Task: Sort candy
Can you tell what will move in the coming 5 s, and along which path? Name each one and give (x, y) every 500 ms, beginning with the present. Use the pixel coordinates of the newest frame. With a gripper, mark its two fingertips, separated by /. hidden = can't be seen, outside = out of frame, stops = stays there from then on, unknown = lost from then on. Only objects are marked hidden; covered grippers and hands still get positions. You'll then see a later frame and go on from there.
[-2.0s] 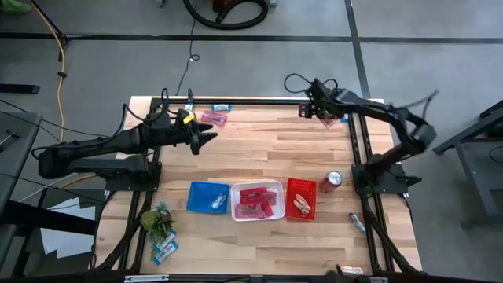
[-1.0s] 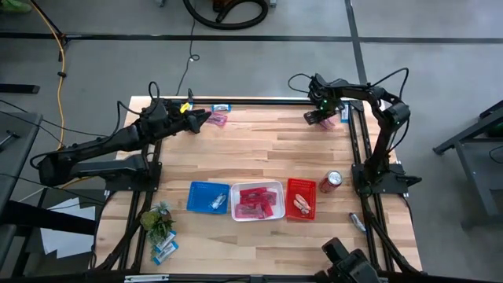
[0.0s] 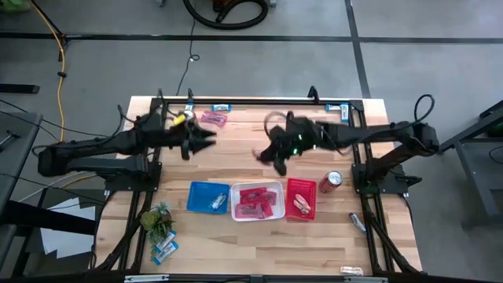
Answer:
pink candy packet: (259, 156) (250, 176) (251, 180) (247, 178) (246, 180) (259, 196) (266, 200) stops
pink candy packet: (214, 119) (214, 119) (214, 119) (214, 119) (214, 119) (214, 119) (214, 119) (214, 119) (216, 116) (218, 112) (221, 108)
robot's left gripper: (216, 135)/(216, 143) (232, 166)/(229, 179) (254, 176)/(250, 190) (253, 185)/(253, 186) (238, 189)/(238, 189) (246, 202)/(246, 202) (244, 185)/(245, 197) (224, 109)/(231, 120) (213, 113)/(218, 123) (217, 117)/(219, 124) (241, 111)/(241, 111)
robot's right gripper: (257, 157)/(257, 157) (248, 177)/(248, 177) (249, 182)/(249, 181) (249, 178)/(248, 175) (277, 172)/(279, 159) (292, 173)/(295, 160) (297, 174)/(298, 160) (295, 154)/(301, 140) (295, 136)/(304, 126) (296, 132)/(305, 123) (296, 144)/(303, 133)

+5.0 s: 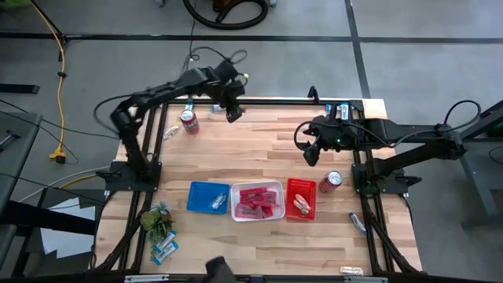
pink candy packet: (221, 108) (241, 155) (257, 193) (251, 189) (246, 186) (253, 192) (260, 199) (265, 203) stops
robot's left gripper: (241, 111)/(241, 111) (261, 155)/(261, 155) (256, 193)/(256, 193) (239, 190)/(239, 190) (246, 184)/(246, 184) (261, 196)/(261, 196) (260, 198)/(260, 202) (252, 186)/(251, 198) (230, 188)/(228, 203) (185, 224)/(189, 238) (162, 254)/(171, 265)
robot's right gripper: (296, 144)/(303, 133) (299, 164)/(304, 151) (287, 165)/(290, 153) (276, 167)/(280, 157) (274, 171)/(277, 159) (275, 173)/(277, 161) (275, 173)/(277, 161) (275, 173)/(277, 161) (275, 173)/(277, 161) (278, 175)/(280, 161) (281, 175)/(283, 161)

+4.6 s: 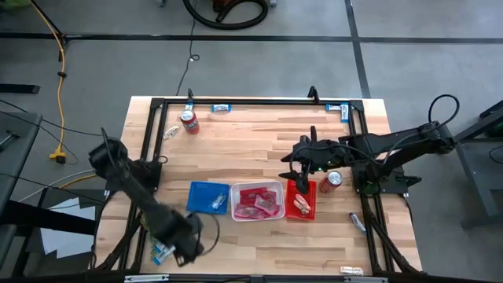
blue and white candy bar: (166, 252) hidden hidden hidden hidden (214, 195) (211, 198) (207, 202) stops
robot's left gripper: (176, 235)/(181, 249) (161, 254)/(169, 266) (162, 253)/(169, 261) (172, 267)/(172, 267) (221, 205)/(221, 205) (213, 196)/(213, 196) (209, 198)/(209, 198) (206, 197)/(206, 202) (213, 161)/(216, 173) (205, 126)/(209, 138) (209, 115)/(215, 125)
robot's right gripper: (279, 175)/(281, 162) (281, 174)/(283, 161) (280, 172)/(283, 159) (280, 172)/(283, 159) (280, 172)/(283, 159) (280, 171)/(283, 158) (279, 168)/(284, 156) (279, 168)/(284, 156) (277, 153)/(283, 144) (295, 110)/(307, 108) (324, 106)/(336, 104)

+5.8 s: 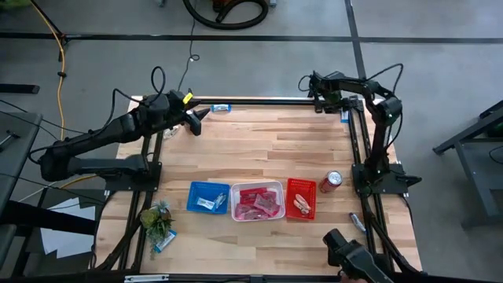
blue and white candy bar: (344, 113) (345, 116) (341, 121) (338, 125) (338, 125) (338, 125) (338, 125) (338, 125) (328, 132) (317, 139) (317, 139)
robot's left gripper: (202, 101)/(209, 108) (201, 102)/(209, 109) (202, 106)/(208, 114) (202, 106)/(209, 114) (203, 108)/(210, 116) stops
robot's right gripper: (337, 113)/(344, 112) (342, 114)/(347, 113) (338, 124)/(338, 124) (327, 119)/(327, 119) (333, 119)/(338, 118) (331, 126)/(341, 124) (336, 128)/(337, 128) (340, 120)/(340, 120) (335, 127)/(335, 126) (312, 134)/(312, 134) (315, 135)/(321, 133)

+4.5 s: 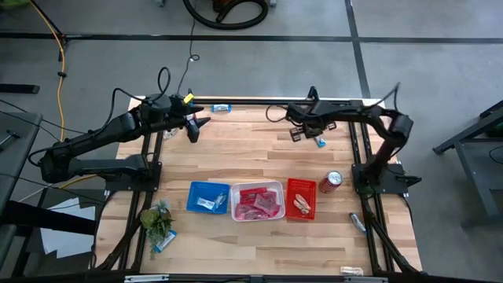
blue and white candy bar: (317, 139) (317, 139) (317, 138) (302, 142) (258, 148) (243, 177) (220, 193) (206, 199) (209, 208) stops
robot's left gripper: (204, 108)/(210, 117) (205, 111)/(211, 118) (212, 104)/(215, 109) (223, 125)/(226, 133) (217, 156)/(215, 162) (217, 158)/(214, 167) (214, 136)/(215, 147) stops
robot's right gripper: (312, 133)/(312, 133) (315, 135)/(322, 133) (311, 139)/(322, 136) (305, 147)/(307, 146) (256, 149)/(256, 149) (245, 179)/(245, 179) (221, 192)/(221, 192) (205, 201)/(206, 198) (209, 203)/(211, 192) (251, 197)/(251, 184) (328, 231)/(334, 222)

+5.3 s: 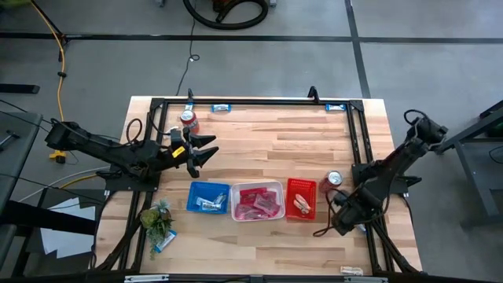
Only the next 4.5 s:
blue and silver candy bar: (358, 222) (358, 222) hidden (297, 202) (251, 196) (233, 179) (228, 177) (223, 175) (216, 185) (207, 198)
robot's left gripper: (216, 138)/(218, 148) (216, 139)/(218, 149) (217, 140)/(219, 150) (218, 144)/(219, 155) (221, 166)/(216, 176) (229, 175)/(225, 186) (239, 174)/(238, 186) (230, 180)/(229, 181) (202, 198)/(202, 198) (201, 203)/(201, 205)
robot's right gripper: (348, 226)/(357, 219) (350, 223)/(359, 216) (350, 222)/(351, 221) (298, 197)/(298, 197) (253, 191)/(253, 190) (235, 176)/(235, 176) (235, 175)/(235, 175) (244, 170)/(246, 160) (263, 168)/(268, 157) (266, 169)/(271, 158)

